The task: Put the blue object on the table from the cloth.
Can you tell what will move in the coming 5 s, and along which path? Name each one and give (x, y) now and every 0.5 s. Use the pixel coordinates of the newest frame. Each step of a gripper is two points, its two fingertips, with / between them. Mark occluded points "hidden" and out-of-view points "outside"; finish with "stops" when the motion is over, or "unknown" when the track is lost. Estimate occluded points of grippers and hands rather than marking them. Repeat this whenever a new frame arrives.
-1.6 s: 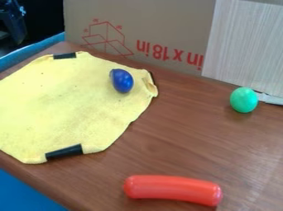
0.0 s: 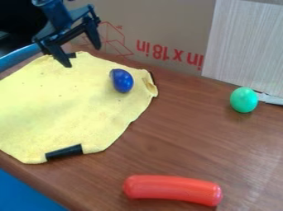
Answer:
blue toy eggplant: (122, 81) (122, 81) (120, 81) (118, 83) (117, 84) (131, 88) (153, 112) (169, 132) (166, 133) (164, 135) (161, 136)
robot gripper: (69, 67)/(99, 48) (86, 72)/(113, 56) (98, 81)/(125, 67) (104, 93)/(131, 79) (107, 96)/(132, 83) (119, 100)/(147, 89) (138, 123)/(169, 115) (149, 138)/(186, 131) (133, 117)/(173, 108) (117, 95)/(159, 84) (101, 74)/(146, 60)

